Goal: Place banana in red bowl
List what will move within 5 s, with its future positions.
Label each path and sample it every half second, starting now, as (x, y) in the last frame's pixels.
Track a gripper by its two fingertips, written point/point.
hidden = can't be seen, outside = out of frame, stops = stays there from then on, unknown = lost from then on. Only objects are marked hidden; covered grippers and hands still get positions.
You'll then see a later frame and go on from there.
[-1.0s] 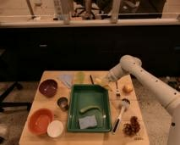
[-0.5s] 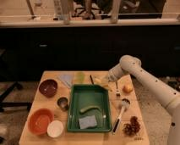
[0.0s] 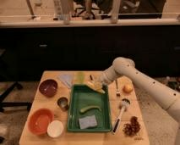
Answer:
yellow banana: (95, 88) (89, 95) (82, 101) (79, 101) (76, 101) (70, 99) (66, 103) (66, 103) (60, 104) (53, 107) (49, 112)
robot's right gripper: (94, 86)/(94, 85) (87, 93)/(87, 92) (81, 99)/(81, 98) (81, 99)/(81, 98) (76, 99)/(76, 98) (69, 97)/(69, 96) (65, 100)/(65, 99) (65, 101)/(65, 100) (59, 102)/(59, 101) (52, 106)/(52, 105) (47, 111)/(47, 110)

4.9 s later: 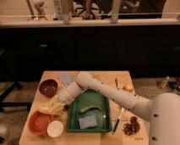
yellow banana: (50, 112) (46, 115) (43, 117) (42, 117) (42, 117) (38, 117) (35, 118) (35, 119) (36, 119) (36, 121) (37, 122)
robot's right gripper: (48, 110)/(48, 109) (44, 113)/(44, 112) (41, 115)/(41, 114) (41, 115)/(41, 114) (41, 115)/(40, 114) (36, 116)/(36, 114) (32, 117)/(32, 116) (34, 117)/(33, 116) (34, 121)/(33, 113) (36, 125)/(33, 109) (36, 125)/(33, 109)

